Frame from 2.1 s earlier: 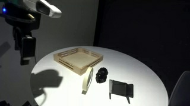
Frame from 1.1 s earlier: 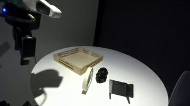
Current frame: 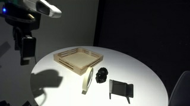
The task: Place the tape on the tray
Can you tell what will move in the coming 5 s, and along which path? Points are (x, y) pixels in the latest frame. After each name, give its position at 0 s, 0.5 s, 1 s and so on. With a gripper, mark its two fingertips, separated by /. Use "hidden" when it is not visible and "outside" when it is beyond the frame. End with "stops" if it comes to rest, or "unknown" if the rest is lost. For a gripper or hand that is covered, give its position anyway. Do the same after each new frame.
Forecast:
gripper: (24, 64)/(18, 51) (24, 64)/(18, 51) (24, 64)/(18, 51) (24, 64)/(18, 51) (24, 64)/(18, 51) (31, 62)/(25, 50) (61, 52)/(51, 44) (79, 54)/(64, 48) (93, 60)/(75, 55) (99, 61)/(81, 56) (98, 61)/(81, 56)

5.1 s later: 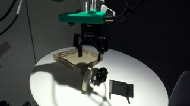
roll of masking tape: (88, 79) (88, 79) (87, 79) (87, 78) (86, 76) (83, 67) (81, 58) (81, 53) (82, 53) (81, 55) (80, 57)
gripper: (98, 61)/(81, 57) (99, 67)/(82, 63) (94, 74)/(80, 70) (88, 76)/(84, 74) (88, 75)/(84, 74) (85, 64)/(82, 63) (81, 54)/(78, 54) (82, 49)/(79, 49) (84, 49)/(81, 50) (82, 52)/(79, 52) (81, 54)/(78, 54)

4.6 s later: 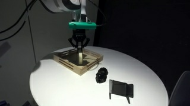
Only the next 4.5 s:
roll of masking tape: (80, 56) (80, 58) (80, 59) stops
gripper: (81, 53)/(78, 53) (81, 54)/(78, 54) (85, 54)/(75, 54) (87, 52)/(74, 53) (88, 48)/(73, 47) (80, 50)/(65, 48) (69, 45)/(60, 42) (63, 34)/(55, 31) (61, 30)/(50, 28) (61, 31)/(49, 28)

